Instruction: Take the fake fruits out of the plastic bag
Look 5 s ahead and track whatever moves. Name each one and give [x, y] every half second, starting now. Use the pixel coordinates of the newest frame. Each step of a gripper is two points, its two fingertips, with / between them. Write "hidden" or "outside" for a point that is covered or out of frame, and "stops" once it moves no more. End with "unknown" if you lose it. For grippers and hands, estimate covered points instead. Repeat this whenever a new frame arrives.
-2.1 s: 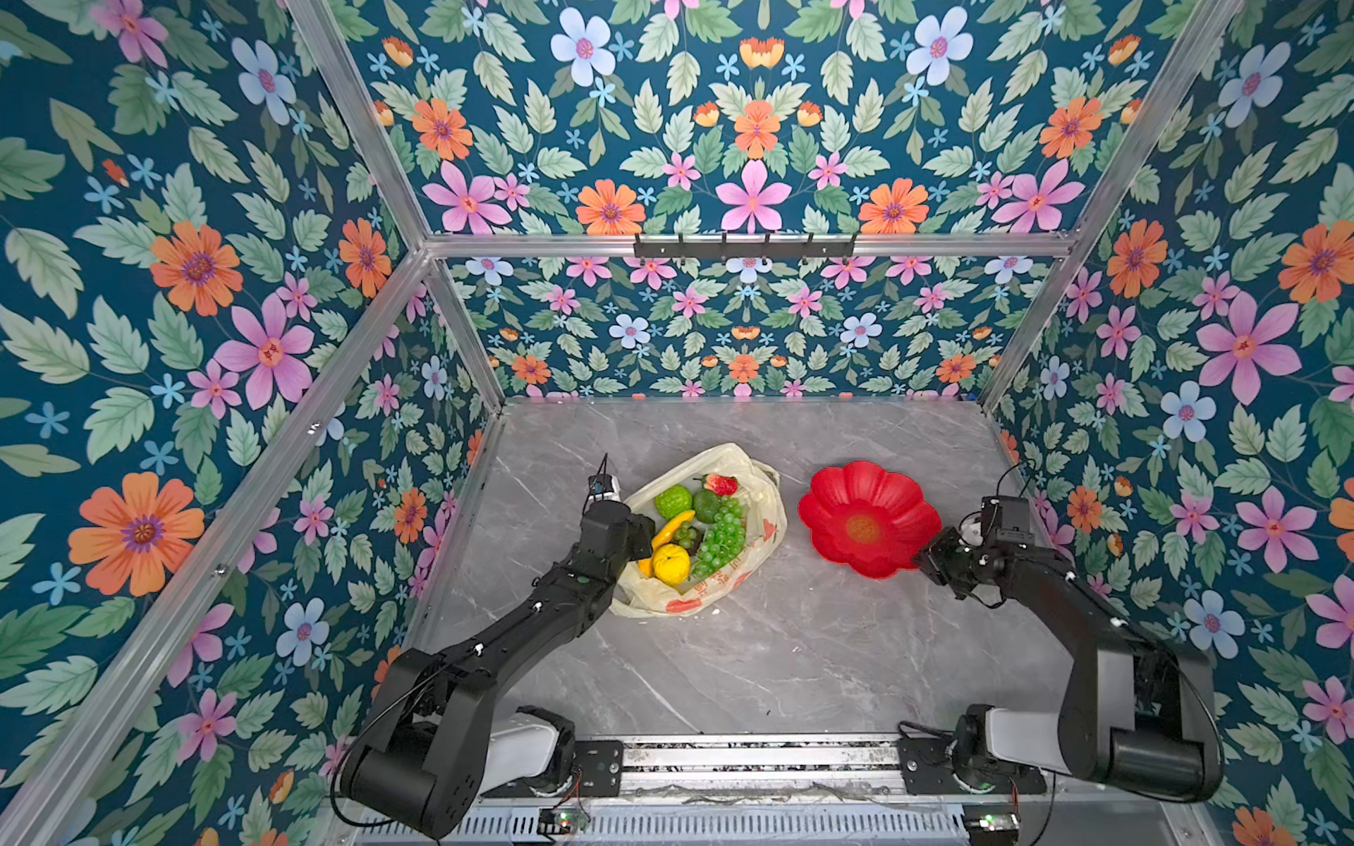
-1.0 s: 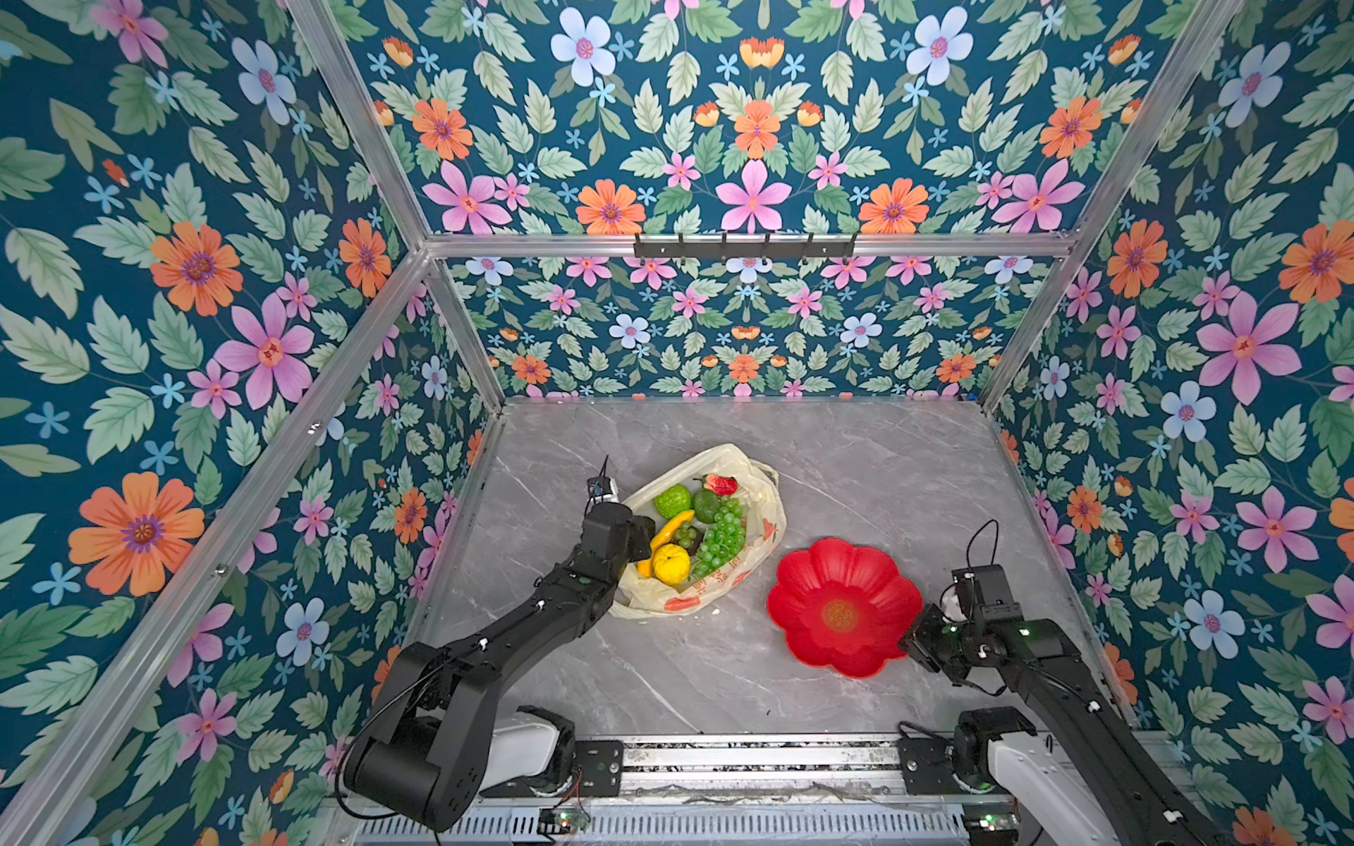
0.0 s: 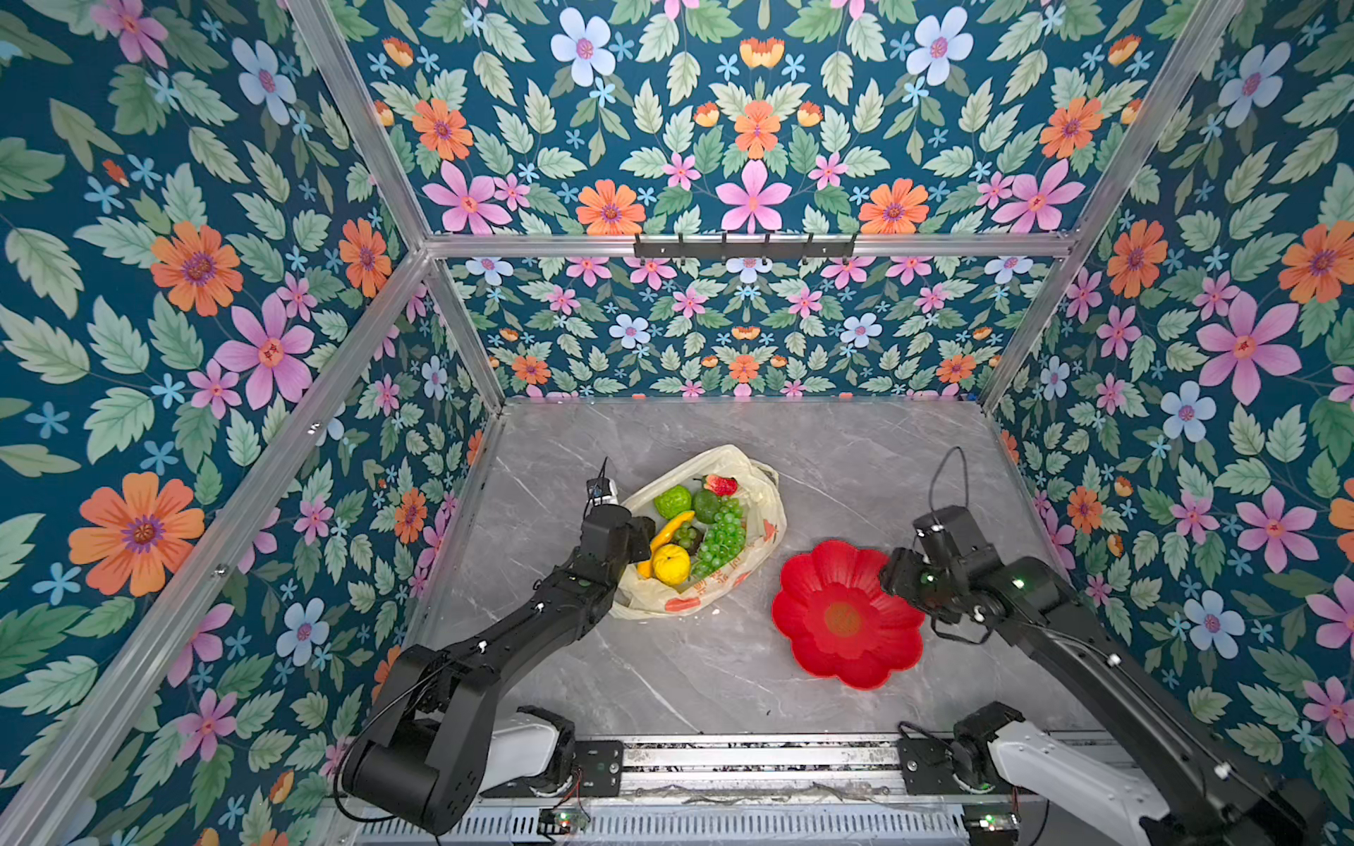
right gripper: [882, 573]/[893, 592] [818, 552]/[834, 566] [754, 531]/[774, 540] [690, 510]/[715, 514] [690, 507]/[715, 512] [691, 504]/[715, 510] [692, 501]/[715, 508] [696, 503]/[719, 510] [748, 520]/[764, 536] [802, 563]/[817, 581] [834, 598]/[849, 614]

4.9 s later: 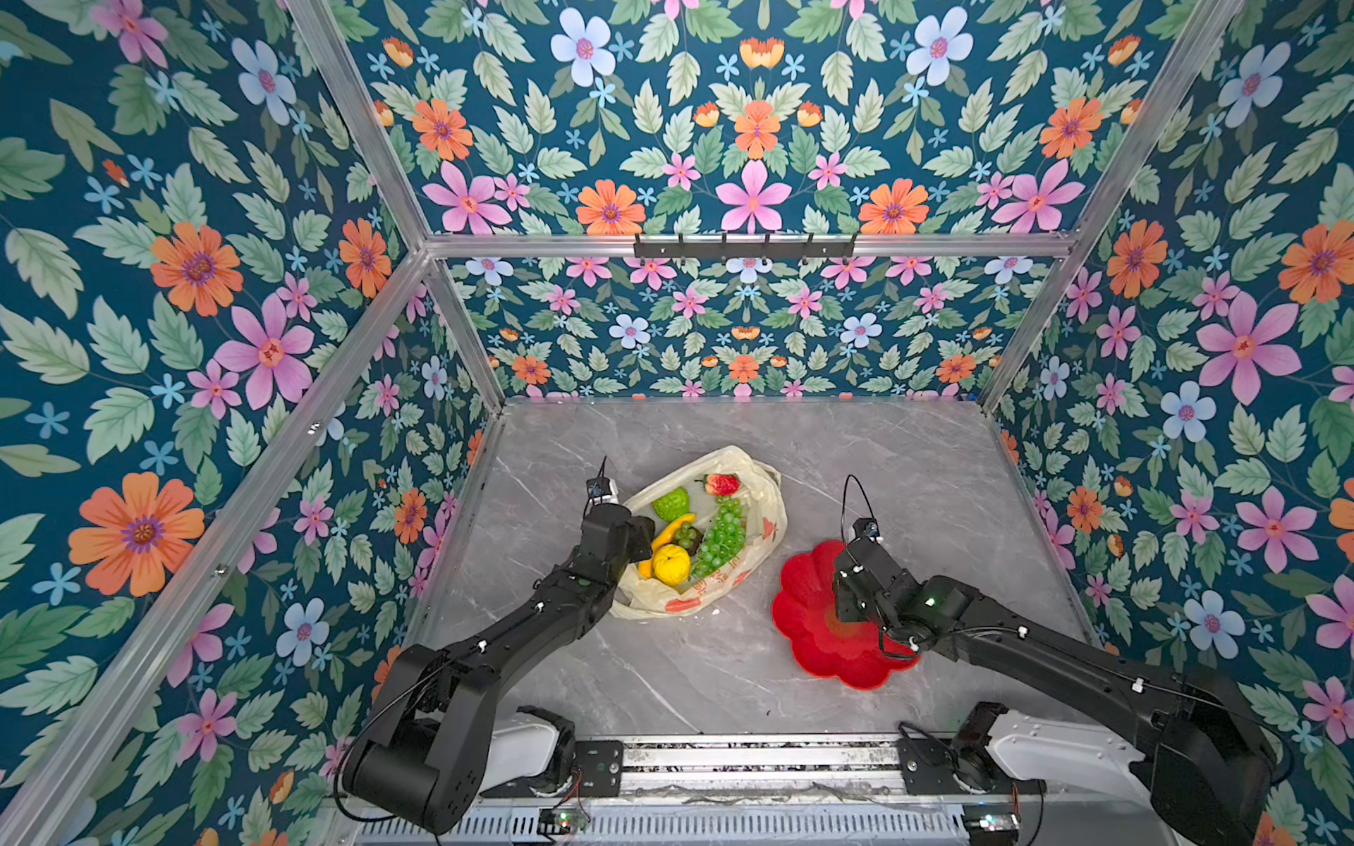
dark mangosteen with green cap: [688, 537] [688, 537] [688, 537] [688, 537] [688, 537] [688, 537] [688, 537] [688, 537] [688, 537] [689, 536] [715, 541]
right gripper: [836, 599]/[850, 615] [827, 594]/[844, 610] [819, 588]/[840, 607] [805, 567]/[825, 588] [775, 535]/[793, 559] [717, 503]/[732, 527] [685, 516]/[699, 536] [677, 524]/[695, 542] [676, 527]/[696, 543] [678, 526]/[697, 540] [708, 530]/[723, 547]

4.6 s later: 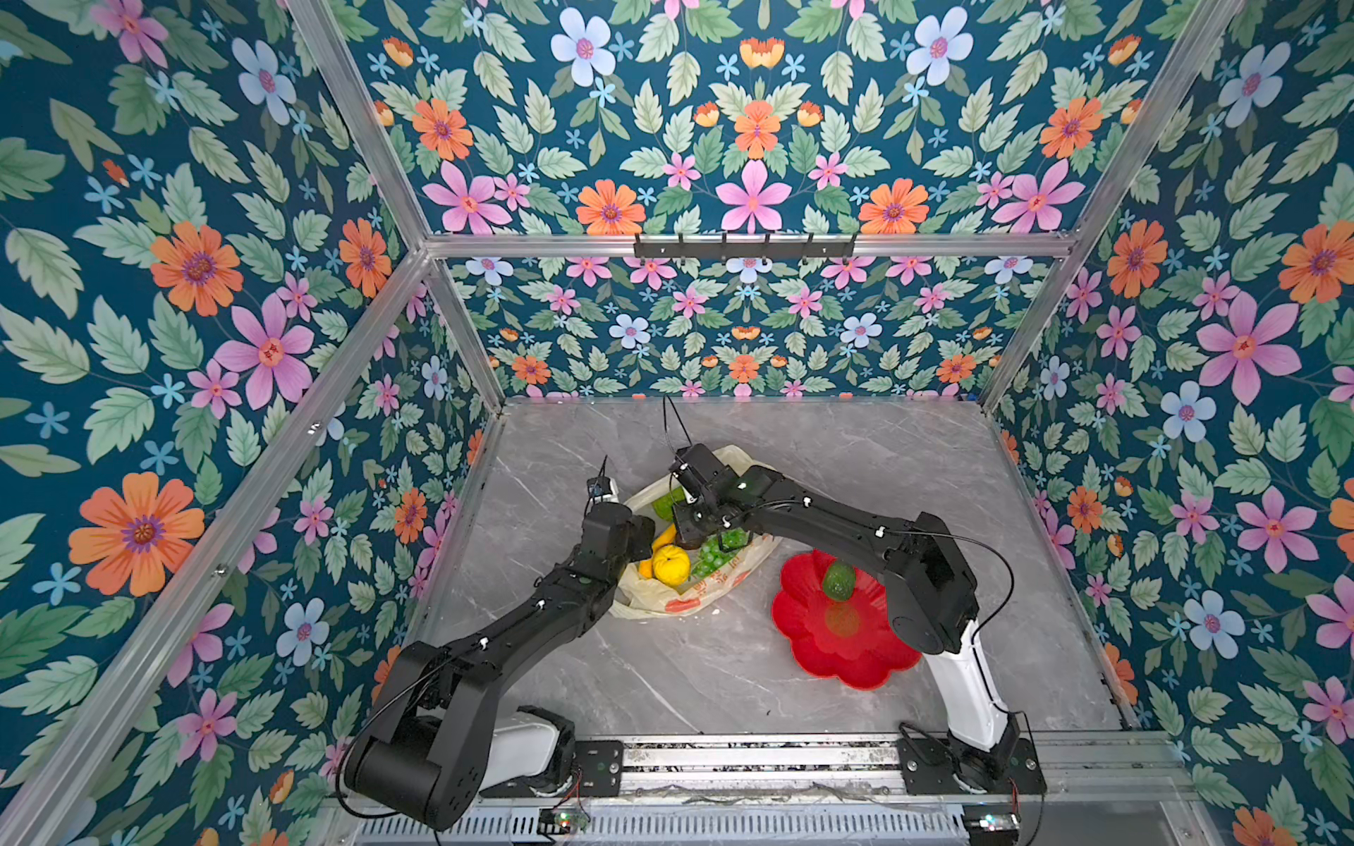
dark mangosteen with green cap: [690, 535] [724, 544] [766, 558] [817, 605] [821, 615] hidden hidden [823, 609] stops
right gripper: [679, 525]/[698, 539] [718, 532]/[732, 550] [764, 548]/[774, 569] [808, 594]/[823, 615] [812, 607]/[829, 626] [812, 605]/[829, 624] [810, 601]/[829, 626] [801, 580]/[818, 605] [750, 552]/[763, 577] [675, 550]/[691, 577] [651, 552]/[668, 577]

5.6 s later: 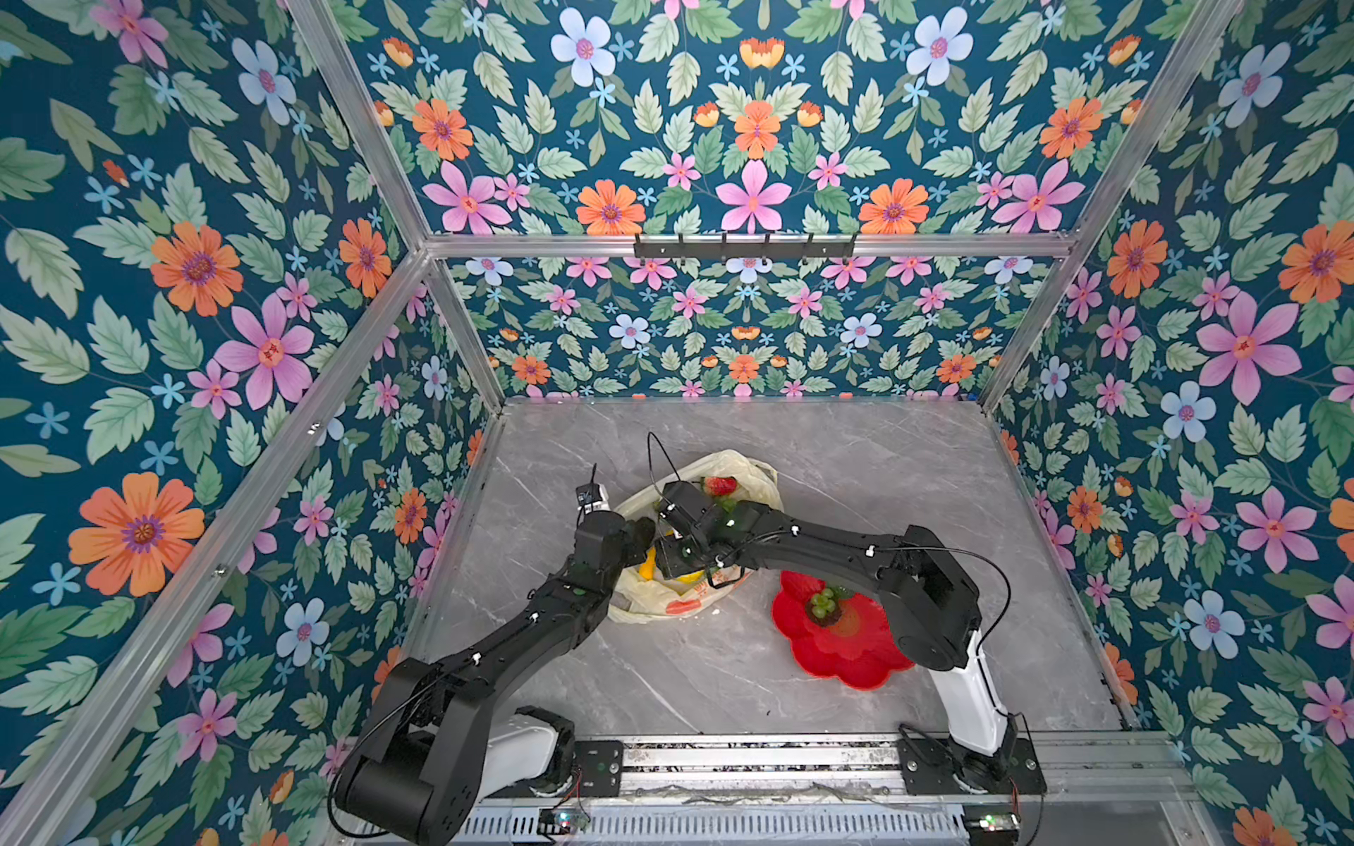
round yellow fruit: [683, 565] [694, 565] hidden hidden hidden hidden hidden [878, 609] [874, 607] [868, 605] [863, 603]
right gripper: [660, 552]/[677, 580] [672, 554]/[687, 581] [671, 560]/[687, 586] [669, 560]/[685, 585] [702, 556]/[717, 581] [775, 567]/[790, 591] [819, 583]/[836, 604] [854, 598]/[873, 617] [857, 598]/[876, 618] [852, 595]/[872, 616] [846, 592]/[867, 613]

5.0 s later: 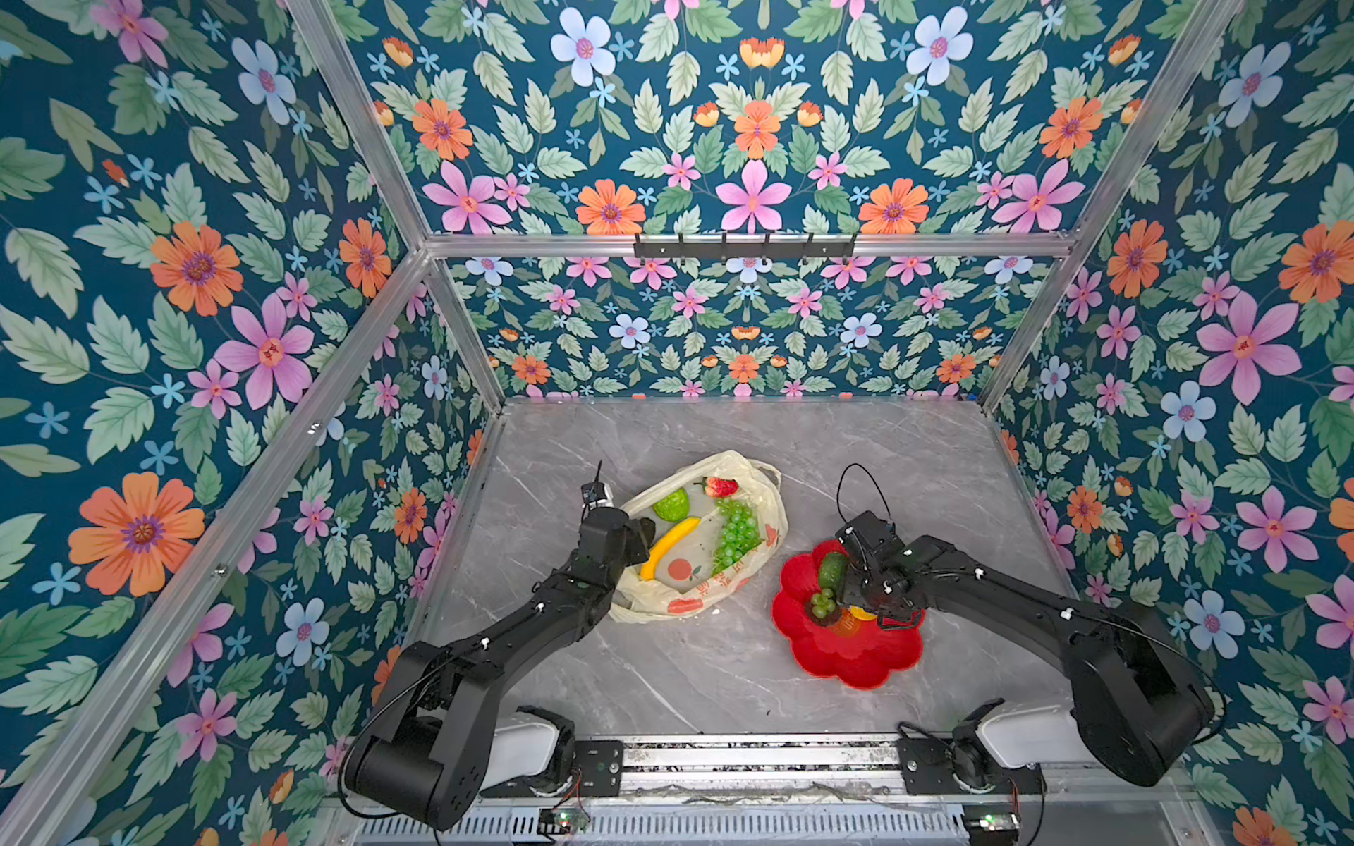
right gripper: [846, 592]/[867, 613] [841, 568]/[861, 591] [762, 529]/[779, 556] [692, 506]/[707, 532] [663, 496]/[676, 522] [650, 489]/[663, 516] [650, 493]/[665, 518] [655, 497]/[670, 521] [665, 508]/[680, 532] [707, 547]/[722, 572] [769, 597]/[786, 624]

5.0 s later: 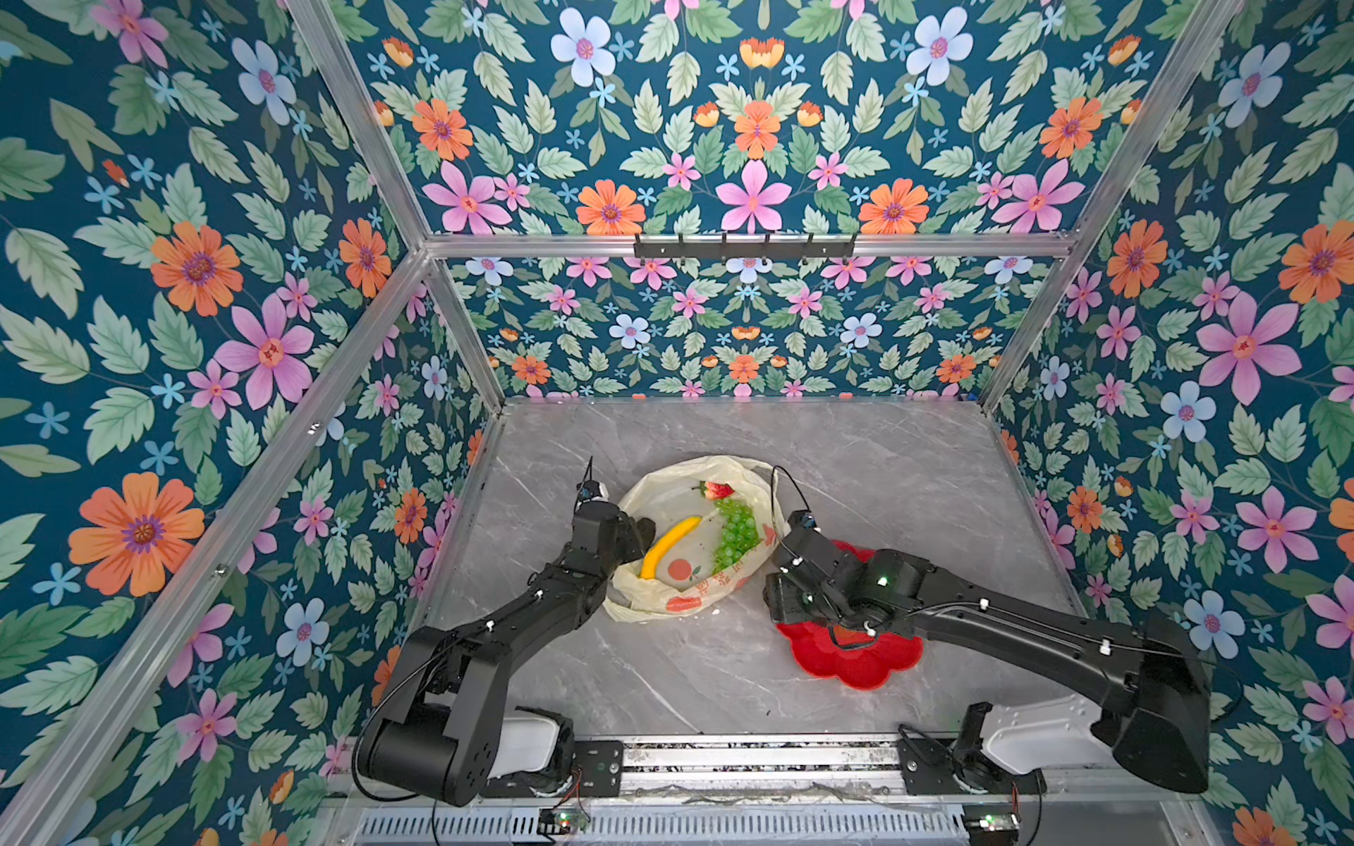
right gripper: [766, 594]/[783, 622] [819, 630]/[838, 654] [834, 640]/[856, 664] [836, 641]/[860, 665] [831, 636]/[856, 659] [829, 634]/[855, 658] [827, 632]/[859, 659] [827, 627]/[863, 651] [782, 591]/[809, 616] [726, 547]/[742, 574] [690, 522]/[702, 550]

